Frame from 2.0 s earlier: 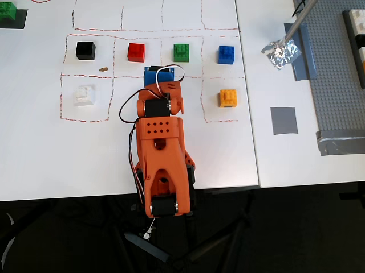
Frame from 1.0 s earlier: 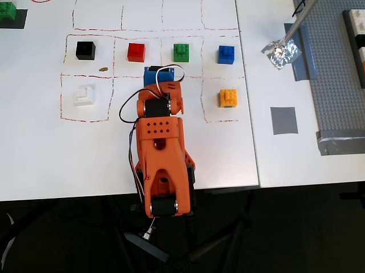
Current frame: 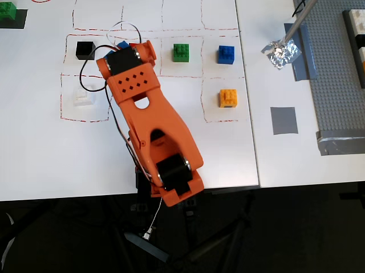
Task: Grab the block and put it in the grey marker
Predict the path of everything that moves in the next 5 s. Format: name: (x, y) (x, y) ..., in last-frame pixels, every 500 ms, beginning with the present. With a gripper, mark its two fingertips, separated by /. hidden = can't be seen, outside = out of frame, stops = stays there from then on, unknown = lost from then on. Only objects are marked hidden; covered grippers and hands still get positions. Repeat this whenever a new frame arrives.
gripper: (126, 75)/(126, 75) (91, 84)/(91, 84) (84, 96)/(106, 99) (89, 106)/(115, 106) (91, 109)/(117, 106) (91, 107)/(114, 103) (88, 103)/(108, 99) (91, 105)/(105, 102) (92, 104)/(107, 102) (106, 67)/(122, 73) (184, 68)/(195, 82)

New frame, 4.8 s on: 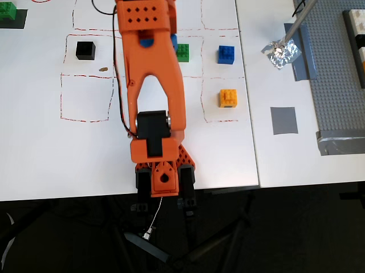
gripper: (155, 62)/(168, 73) (225, 85)/(231, 101) (261, 110)/(264, 126) (289, 119)/(291, 134) (280, 124)/(282, 140) (282, 124)/(283, 146) (277, 122)/(280, 151) (303, 108)/(305, 112) (245, 97)/(245, 97) (188, 67)/(188, 67) (167, 59)/(167, 59)

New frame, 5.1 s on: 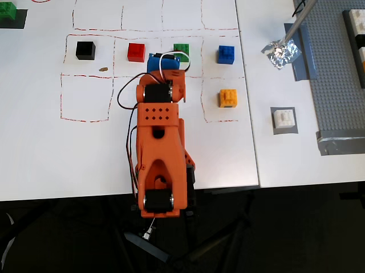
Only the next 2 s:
gripper: (165, 62)/(165, 62) (159, 69)/(159, 69) stops

